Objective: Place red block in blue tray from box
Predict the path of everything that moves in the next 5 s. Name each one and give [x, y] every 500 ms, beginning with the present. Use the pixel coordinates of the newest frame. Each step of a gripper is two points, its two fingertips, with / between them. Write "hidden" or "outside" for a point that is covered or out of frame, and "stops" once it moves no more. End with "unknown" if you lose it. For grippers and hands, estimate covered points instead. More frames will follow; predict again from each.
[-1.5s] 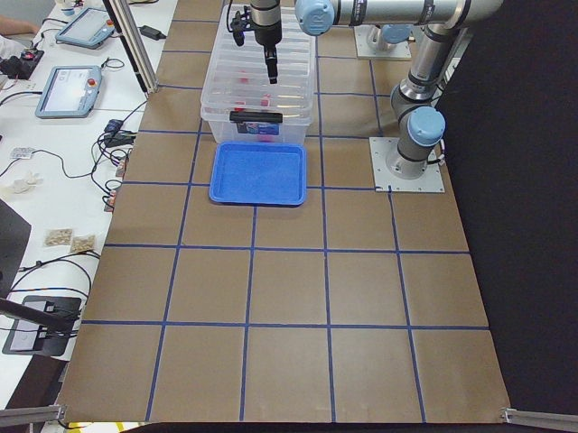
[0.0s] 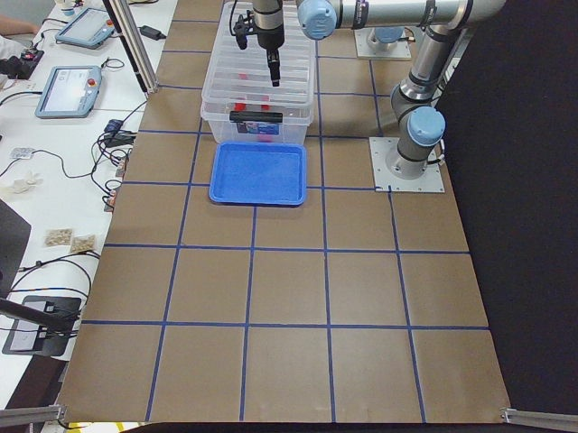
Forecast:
clear plastic box lid: [263, 50] [264, 44] [264, 38] [266, 31] [267, 26] [267, 22] stops
robot's left gripper: [277, 87]/[274, 68] [277, 87]/[274, 68] [276, 88]/[273, 69] [267, 92]/[265, 72] [266, 96]/[260, 76] [266, 94]/[259, 76] [270, 103]/[263, 89] [276, 112]/[271, 100] [276, 120]/[270, 109] [275, 123]/[269, 112] [276, 125]/[271, 114]
robot's right gripper: [265, 12]/[267, 1] [266, 8]/outside [266, 2]/outside outside outside outside outside outside outside outside outside

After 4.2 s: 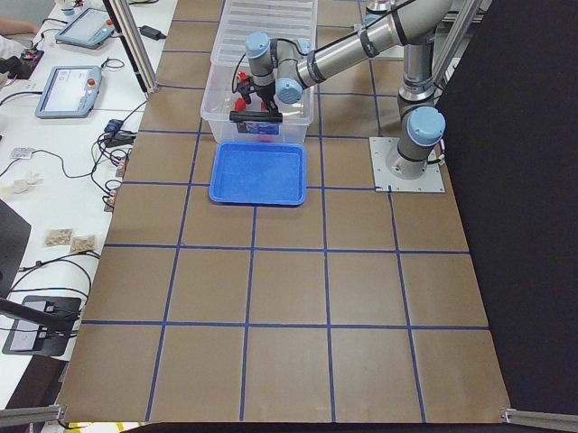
robot's left gripper: [275, 121]/[269, 110] [276, 123]/[270, 113] [277, 125]/[271, 115] [276, 126]/[271, 117] [272, 122]/[272, 122] [272, 121]/[271, 119] [274, 124]/[264, 112] [275, 124]/[262, 114] [274, 126]/[261, 117] stops

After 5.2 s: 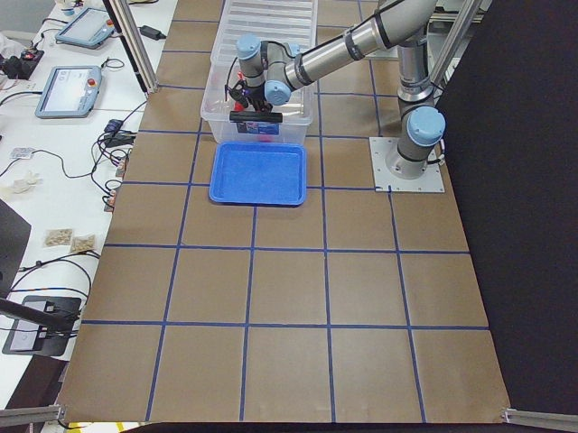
red block: hidden [255, 81] [252, 88] [249, 112] [248, 148] [248, 162] [248, 170] [250, 175] stops
robot's left gripper: [264, 118]/[260, 115] [263, 93]/[259, 89] [261, 83]/[258, 79] [257, 118]/[255, 112] [261, 154]/[260, 148] [261, 171]/[261, 165] [260, 175]/[260, 169] [260, 181]/[260, 175] [260, 186]/[259, 171] [252, 186]/[251, 165] [247, 153]/[247, 132]

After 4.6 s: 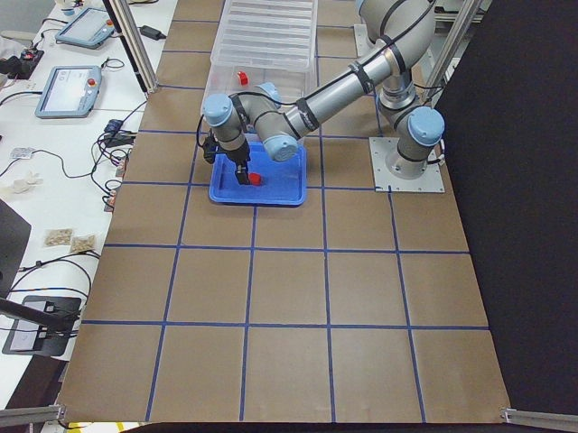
clear plastic box lid: [267, 21] [267, 21] [267, 21] [267, 22] [267, 22] [267, 24] [266, 28] [265, 34] [264, 40] [263, 45] [263, 50]
robot's left gripper: [249, 183]/[249, 161] [250, 144]/[249, 123] [260, 98]/[262, 79] [269, 93]/[272, 74] [273, 92]/[275, 73] stops
robot's right gripper: outside outside outside outside outside outside outside outside outside [274, 7]/outside [273, 11]/[273, 0]

